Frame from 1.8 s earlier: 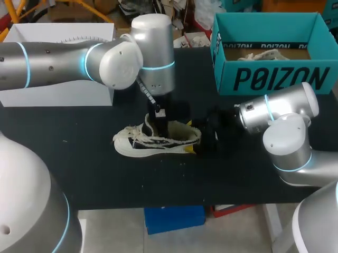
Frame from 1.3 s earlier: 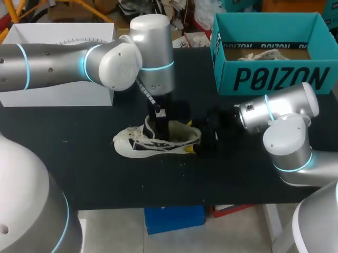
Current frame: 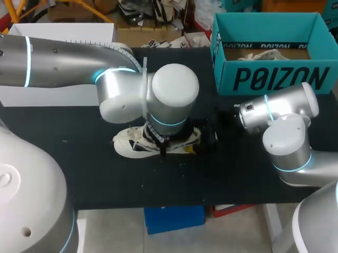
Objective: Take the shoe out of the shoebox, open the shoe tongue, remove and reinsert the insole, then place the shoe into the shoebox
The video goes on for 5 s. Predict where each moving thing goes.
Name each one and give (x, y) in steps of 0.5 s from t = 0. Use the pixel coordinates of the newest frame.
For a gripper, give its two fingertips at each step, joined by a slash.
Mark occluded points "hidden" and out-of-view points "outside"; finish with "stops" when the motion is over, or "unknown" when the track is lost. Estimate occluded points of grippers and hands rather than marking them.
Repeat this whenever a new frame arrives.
robot's left gripper: (159, 138)/(160, 149) (158, 137)/(159, 147) (159, 143)/(159, 144) (160, 143)/(160, 144) (161, 143)/(161, 144) (161, 140)/(161, 141) (160, 139)/(160, 139) (161, 139)/(161, 139) (170, 140)/(170, 141) (174, 136)/(173, 148) (185, 135)/(184, 146)

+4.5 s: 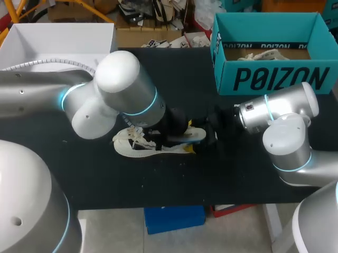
blue and white insole: (166, 137) (167, 137) (167, 138) (166, 136) (166, 128) (165, 117) (165, 106) (168, 90) (172, 78) (171, 71) (174, 67)
robot's left gripper: (174, 136)/(173, 148) (185, 135)/(184, 146) (191, 137)/(191, 141) (186, 139)/(186, 141) (187, 124)/(187, 126) (179, 98)/(178, 100) (172, 95)/(171, 97) (172, 67)/(171, 68) (171, 49)/(170, 50) (170, 44)/(169, 45) (172, 40)/(171, 42)

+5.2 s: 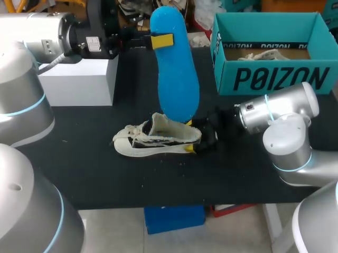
robot's right gripper: (183, 148)/(183, 131) (186, 149)/(186, 129) (194, 141)/(192, 120) (191, 139)/(189, 118) (188, 143)/(186, 121) (184, 143)/(181, 122) (181, 144)/(177, 123) (181, 143)/(177, 121) (183, 143)/(180, 121) (184, 150)/(184, 129) (186, 151)/(186, 130)

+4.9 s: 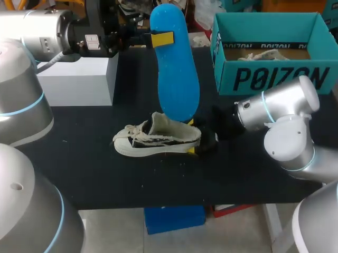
black and white canvas shoe: (157, 137) (157, 137) (157, 137) (157, 137) (157, 137) (157, 137) (157, 137) (157, 136) (163, 130) (173, 121) (182, 108)
robot's right gripper: (186, 151)/(186, 130) (186, 152)/(186, 131) (194, 139)/(191, 117) (189, 130)/(185, 109) (179, 131)/(175, 110) (171, 133)/(167, 112) (169, 136)/(165, 116) (166, 129)/(165, 123) (166, 126)/(165, 126) (183, 109)/(183, 108) (187, 96)/(187, 95)

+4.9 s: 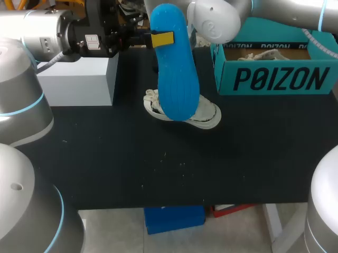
black and white canvas shoe: (182, 108) (182, 105) (172, 109) (171, 116) (172, 120) (173, 126) (173, 129) stops
robot's right gripper: (187, 97)/(187, 96) (188, 97)/(188, 97) (181, 103)/(182, 103) (179, 114)/(179, 114) (180, 119)/(180, 119) (182, 130)/(183, 130) (174, 127)/(189, 127) (179, 107)/(206, 110) (191, 105)/(214, 110) (193, 100)/(213, 109) (202, 95)/(217, 111)

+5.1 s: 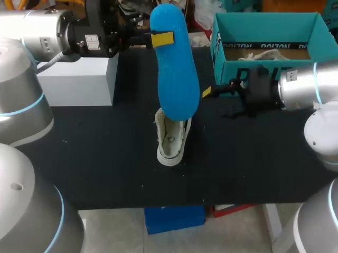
blue and white insole: (175, 63) (175, 63) (174, 70) (168, 74) (167, 94) (154, 126) (155, 132) (158, 135) (165, 129) (174, 120) (175, 120)
robot's left gripper: (173, 35)/(173, 36) (173, 35)/(173, 36) (176, 51)/(175, 53) (170, 70)/(169, 73) (172, 93)/(172, 97) (158, 142)/(157, 145) (153, 160)/(153, 162) (160, 160)/(160, 162) (168, 153)/(167, 154) (179, 141)/(179, 142) (180, 142)/(180, 143)

